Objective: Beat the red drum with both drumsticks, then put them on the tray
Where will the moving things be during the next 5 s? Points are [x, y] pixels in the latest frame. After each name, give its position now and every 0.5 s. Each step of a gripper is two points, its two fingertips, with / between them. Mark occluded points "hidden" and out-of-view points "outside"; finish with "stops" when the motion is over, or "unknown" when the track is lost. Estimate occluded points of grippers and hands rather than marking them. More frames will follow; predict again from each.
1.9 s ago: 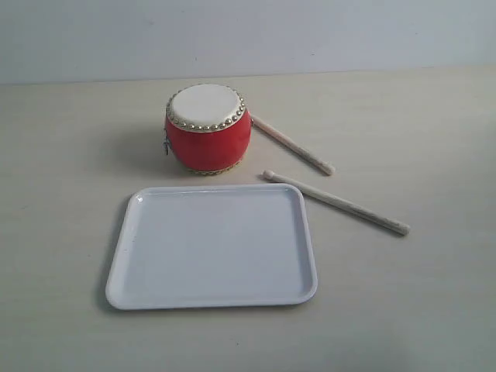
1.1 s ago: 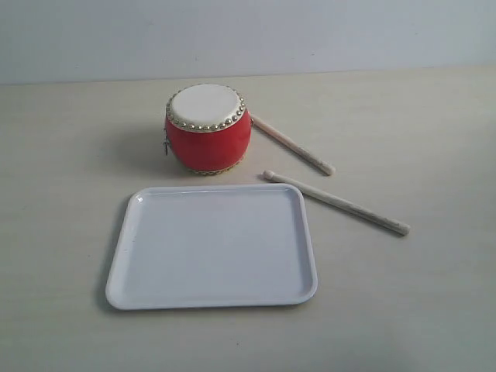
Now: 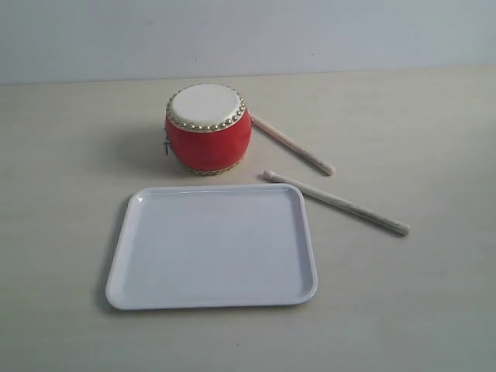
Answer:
wooden drumstick: [281, 137] [281, 137] [281, 137] [281, 137] [281, 137] [281, 137] [281, 137] [279, 142] [307, 18] [263, 31] [231, 31]
robot's right gripper: outside outside [442, 69]/[442, 69] [347, 110]/[356, 106] [297, 149]/[310, 136] [303, 164]/[316, 151] [303, 165]/[316, 152] [308, 167]/[315, 162] [332, 62]/[342, 57] [282, 108]/[291, 104] [245, 90]/[251, 81]

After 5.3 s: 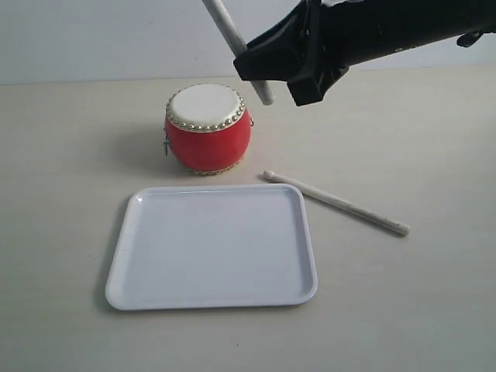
wooden drumstick: [223, 20] [208, 13] [199, 20] [196, 32] [192, 39] [190, 43] [191, 45] [190, 45] [189, 42] [188, 39] [186, 39]
robot's left gripper: outside outside [101, 11]/[126, 19] [173, 13]/[199, 32] [172, 15]/[195, 17] [180, 18]/[201, 17] [193, 19]/[215, 19] [192, 18]/[214, 17] [192, 18]/[214, 17] [203, 37]/[223, 43] [209, 44]/[218, 47]
robot's right gripper: [234, 72]/[240, 62] [212, 60]/[218, 52] [199, 73]/[205, 68] [201, 86]/[207, 81] [194, 94]/[199, 89] [195, 98]/[200, 93] [195, 99]/[199, 94] [194, 99]/[199, 94] [194, 99]/[199, 94] [192, 92]/[197, 87] [190, 91]/[194, 87]

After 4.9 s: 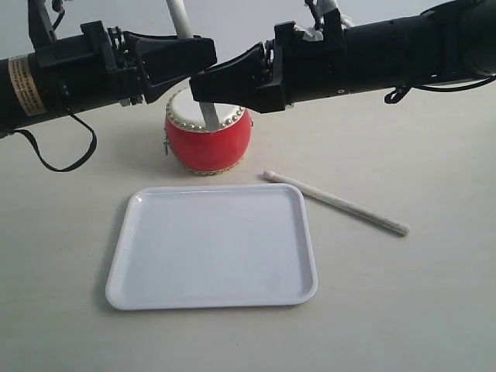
wooden drumstick: [186, 39] [188, 39] [185, 40] [138, 46] [46, 39] [79, 108] [117, 144] [119, 138] stops
robot's left gripper: [206, 43]/[221, 48] [212, 44]/[217, 46] [210, 50]/[216, 52] [149, 72]/[160, 76] [65, 66]/[79, 70] [59, 157]/[72, 162] [109, 171]/[120, 177] [111, 162]/[122, 168] stops
robot's right gripper: [190, 91]/[194, 87] [190, 92]/[194, 87] [190, 94]/[203, 84] [258, 84]/[290, 64] [342, 64]/[379, 37] [382, 123]/[415, 94] [349, 195]/[367, 168] [351, 219]/[365, 195] [346, 223]/[360, 200] [350, 225]/[364, 201] [360, 223]/[365, 215]

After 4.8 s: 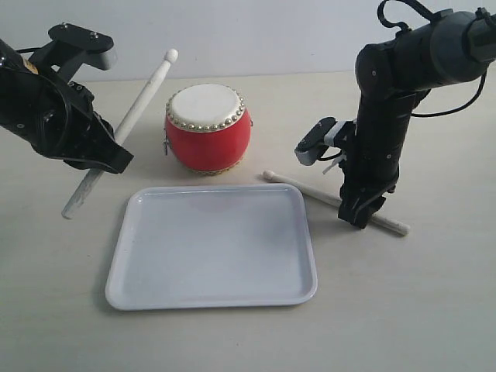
wooden drumstick: [120, 134] [119, 136] [125, 128] [138, 129] [137, 133] [131, 137] [136, 165] [138, 130] [141, 147] [135, 134] [135, 147]
wooden drumstick: [336, 202] [343, 185] [328, 136] [303, 91] [272, 108] [276, 106] [277, 109] [276, 99] [281, 62] [269, 107] [258, 90]
robot's left gripper: [111, 162]/[122, 168] [111, 164]/[122, 171] [110, 148]/[120, 155] [128, 155]/[137, 160] [125, 157]/[135, 162] [119, 154]/[129, 158] [130, 198]/[139, 202] [111, 126]/[122, 131] [135, 193]/[144, 198] [122, 152]/[133, 157] [132, 174]/[142, 179]
robot's right gripper: [357, 227]/[367, 211] [365, 220]/[370, 212] [362, 127]/[370, 120] [316, 119]/[325, 115] [290, 137]/[298, 131] [293, 136]/[302, 129] [294, 138]/[302, 132] [291, 187]/[299, 182] [293, 71]/[304, 66] [266, 164]/[274, 159] [264, 130]/[273, 125]

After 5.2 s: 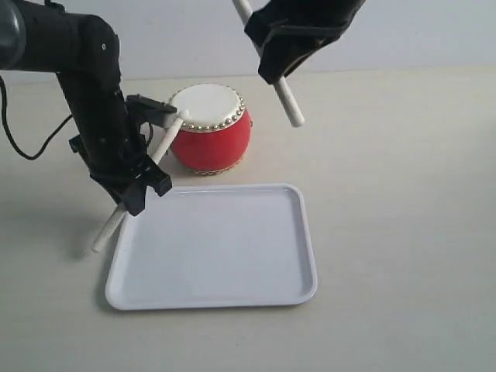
wooden drumstick: [140, 181] [122, 117] [125, 121] [135, 142] [145, 163] [146, 171] [145, 176] [125, 143] [91, 91] [47, 74] [22, 72]
wooden drumstick: [259, 40] [259, 146] [259, 134] [258, 92] [257, 51] [258, 28] [259, 10] [260, 42] [261, 99] [260, 124] [257, 148]
robot's left gripper: [130, 209]/[139, 214] [113, 153]/[124, 158] [127, 159]/[138, 164] [129, 175]/[139, 180] [135, 174]/[146, 179] [131, 200]/[141, 204] [125, 149]/[136, 153] [131, 170]/[142, 175] [94, 138]/[106, 144] [36, 114]/[49, 120] [31, 112]/[44, 117]
robot's right gripper: [265, 79]/[275, 74] [268, 187]/[276, 182] [265, 101]/[275, 97] [271, 166]/[281, 162] [258, 120]/[268, 116] [263, 74]/[273, 70] [248, 146]/[257, 143] [262, 59]/[273, 55] [273, 143]/[282, 138] [287, 155]/[291, 144] [295, 178]/[297, 166]

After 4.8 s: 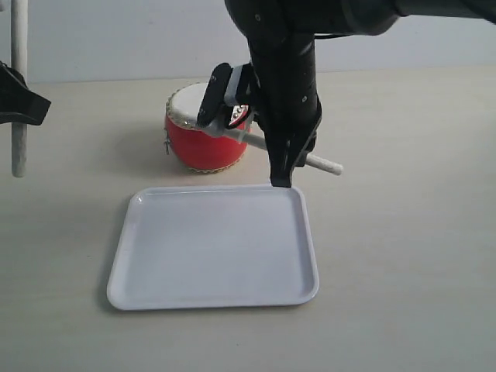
wooden drumstick: [19, 71] [25, 74] [26, 80] [26, 80] [26, 80] [26, 80] [35, 77] [45, 67] [53, 54] [82, 55] [101, 57]
wooden drumstick: [258, 143] [254, 157] [227, 202] [205, 198] [201, 200] [208, 204] [212, 203] stops
robot's left gripper: [27, 112]/[41, 117] [33, 115]/[46, 120] [34, 120]/[46, 125] [34, 120]/[46, 125] [34, 120]/[46, 125] [34, 120]/[46, 125] [34, 120]/[46, 125] [70, 106]/[81, 109] [102, 82]/[105, 78] [124, 73]/[126, 67] [141, 77]/[143, 71]
robot's right gripper: [296, 165]/[298, 154] [290, 181]/[292, 170] [271, 209]/[269, 198] [244, 204]/[243, 193] [241, 209]/[241, 198] [249, 216]/[249, 205] [255, 223]/[253, 187] [210, 187]/[226, 154] [125, 123]/[153, 106] [114, 98]/[145, 83] [124, 124]/[149, 112]

